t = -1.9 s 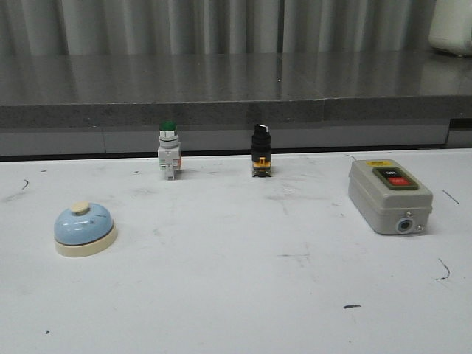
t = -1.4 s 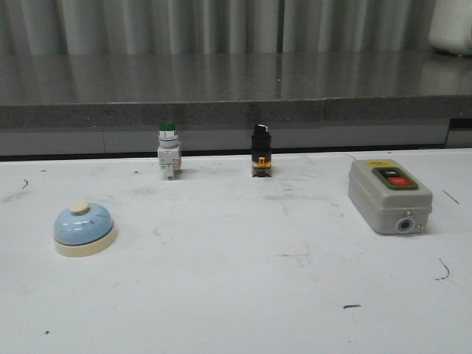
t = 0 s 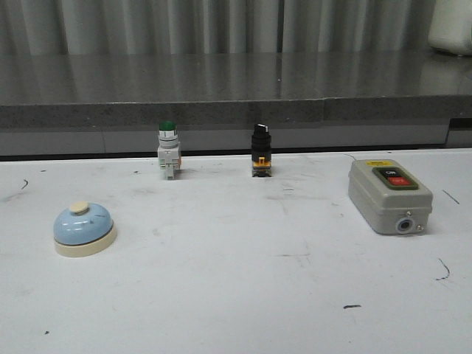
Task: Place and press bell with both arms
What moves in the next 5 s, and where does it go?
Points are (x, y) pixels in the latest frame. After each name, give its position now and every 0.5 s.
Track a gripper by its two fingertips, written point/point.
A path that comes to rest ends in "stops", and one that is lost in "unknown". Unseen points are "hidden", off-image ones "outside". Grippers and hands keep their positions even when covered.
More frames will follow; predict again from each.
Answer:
blue call bell with cream base: (85, 230) (85, 230) (85, 230) (86, 230) (145, 210) (201, 215) (208, 221) stops
robot's left gripper: outside outside/(6, 101) (50, 197)/(99, 201) (60, 228)/(101, 233) (97, 207)/(130, 213) (187, 214)/(218, 224) (185, 208)/(224, 221) (126, 129)/(140, 132) outside outside outside

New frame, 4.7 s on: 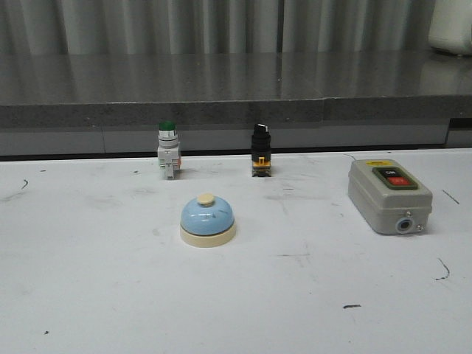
robot's right gripper: outside (454, 45)/(454, 45) (244, 98)/(244, 98) (232, 141)/(232, 141) (232, 99)/(232, 99) (371, 10)/(371, 10) outside stops

